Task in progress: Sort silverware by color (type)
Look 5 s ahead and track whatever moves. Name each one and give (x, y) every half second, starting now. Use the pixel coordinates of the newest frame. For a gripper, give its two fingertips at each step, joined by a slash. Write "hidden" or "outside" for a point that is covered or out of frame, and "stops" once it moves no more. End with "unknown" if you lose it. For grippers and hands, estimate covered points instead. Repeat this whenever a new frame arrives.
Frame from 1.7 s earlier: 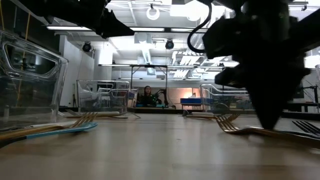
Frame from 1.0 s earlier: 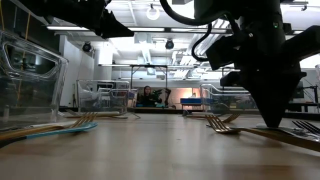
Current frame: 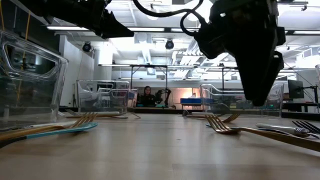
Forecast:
black fork with blue handle: (270, 130) (270, 130) (270, 130) (270, 130) (263, 126) (255, 122) (235, 116) (210, 110) (183, 92) (155, 61) (145, 50)
silver fork with white handle: (290, 130) (290, 130) (291, 130) (294, 130) (299, 130) (304, 129) (306, 129) stops
robot's left gripper: (134, 35)/(134, 35) (134, 34)/(134, 34) (134, 34)/(134, 34) (134, 34)/(134, 34) (134, 34)/(134, 34) (134, 34)/(134, 34) (134, 36)/(134, 36) (129, 48)/(129, 48) (126, 46)/(126, 46) (128, 43)/(128, 41) (141, 39)/(140, 31)
robot's right gripper: (247, 101)/(255, 107) (251, 120)/(260, 124) (255, 137)/(263, 136) (257, 137)/(262, 135) (257, 136)/(258, 136) (257, 134)/(257, 134) (245, 107)/(245, 107) (215, 100)/(215, 100) (161, 85)/(161, 85) (146, 51)/(146, 51) (142, 49)/(142, 49)

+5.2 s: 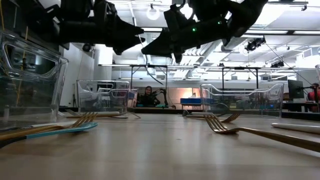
black fork with blue handle: (145, 50) (136, 49) (127, 48) (118, 36) (111, 64) (104, 91) (109, 109) stops
robot's left gripper: (145, 40)/(145, 32) (145, 43)/(145, 43) (128, 36)/(128, 36) (121, 30)/(121, 30) (125, 65)/(125, 65) (115, 88)/(115, 88) (116, 75)/(118, 76) (134, 30)/(135, 24) (124, 33)/(124, 27) (123, 35)/(124, 30) (124, 30)/(124, 24)
robot's right gripper: (142, 52)/(142, 52) (143, 54)/(144, 54) (177, 67)/(181, 70) (192, 51)/(193, 58) (194, 59)/(195, 65) (194, 59)/(195, 65) (194, 61)/(196, 66) (194, 61)/(195, 66) (192, 52)/(193, 57) (192, 54)/(194, 59) (160, 23)/(161, 34)

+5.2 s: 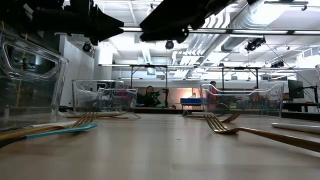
black fork with blue handle: (38, 135) (38, 135) (39, 136) (50, 137) (73, 135) (82, 133) (82, 133) (85, 132) (104, 127) (140, 121) (145, 121)
robot's right gripper: (138, 31)/(139, 41) (73, 80)/(77, 82) (50, 127)/(51, 127) (81, 139)/(81, 139) (117, 131)/(117, 131) (129, 106)/(129, 106) (134, 118)/(134, 118) (134, 121)/(134, 121) (148, 124)/(148, 124) (176, 125)/(176, 125) (177, 99)/(177, 99)

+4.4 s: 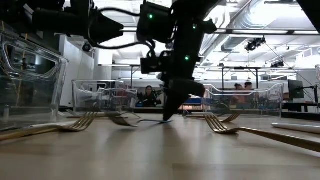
black fork with blue handle: (139, 122) (144, 121) (149, 121) (151, 121) (151, 121) (151, 121) (151, 121) (151, 121) (151, 120) (150, 119) (154, 74)
robot's left gripper: (124, 33)/(124, 27) (124, 34)/(124, 28) (123, 38)/(122, 32) (127, 33)/(124, 26) (146, 77)/(149, 73) (160, 102)/(166, 99) (158, 108)/(165, 107) (160, 118)/(167, 118) (162, 122)/(166, 123) (162, 121)/(162, 121) (167, 72)/(167, 72)
robot's right gripper: (172, 126)/(172, 126) (174, 106)/(174, 106) (196, 75)/(196, 75) (210, 58)/(210, 58) (205, 48)/(205, 48) stops

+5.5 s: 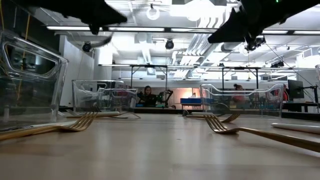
black fork with blue handle: (104, 35) (106, 40) (107, 46) (108, 57) (109, 76) (110, 96) (110, 109) stops
robot's left gripper: (127, 19)/(127, 19) (111, 4)/(111, 4) (114, 17)/(114, 17) (117, 66)/(117, 66) (112, 100)/(112, 100) (112, 102)/(114, 102) (121, 64)/(125, 60) (118, 18)/(115, 9) (113, 17)/(110, 9) stops
robot's right gripper: (208, 40)/(208, 40) (204, 32)/(204, 32) (203, 33)/(203, 33) (199, 40)/(199, 40) (204, 51)/(204, 51) (204, 51)/(204, 51) (203, 49)/(203, 49) (198, 37)/(198, 37) (196, 33)/(196, 33) (191, 19)/(191, 19) (191, 14)/(192, 20)

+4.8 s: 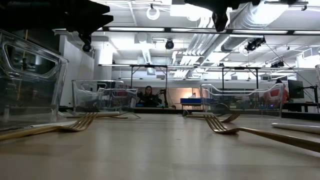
gold fork: (264, 134) (264, 134) (264, 134) (264, 134) (264, 134) (261, 132) (246, 102) (216, 90) (196, 65) (180, 35) (175, 24)
silver fork with white handle: (307, 129) (307, 129) (307, 129) (307, 129) (307, 129) (307, 129) (292, 126) (288, 125) stops
robot's left gripper: (113, 17)/(110, 10) (113, 18)/(110, 11) (113, 20)/(110, 12) (113, 23)/(110, 16) (113, 23)/(110, 16) (113, 23)/(110, 16) (113, 22)/(110, 15) (113, 22)/(110, 15) (113, 22)/(110, 14) (113, 17)/(109, 9) (113, 17)/(109, 9)
robot's right gripper: outside (211, 36)/(219, 45) (229, 102)/(237, 99) (240, 127)/(249, 121) (256, 154)/(262, 148) (251, 146)/(251, 145) (225, 100)/(225, 100) (186, 88)/(187, 88) (189, 50)/(189, 51) (173, 12)/(173, 13) (170, 7)/(170, 7)

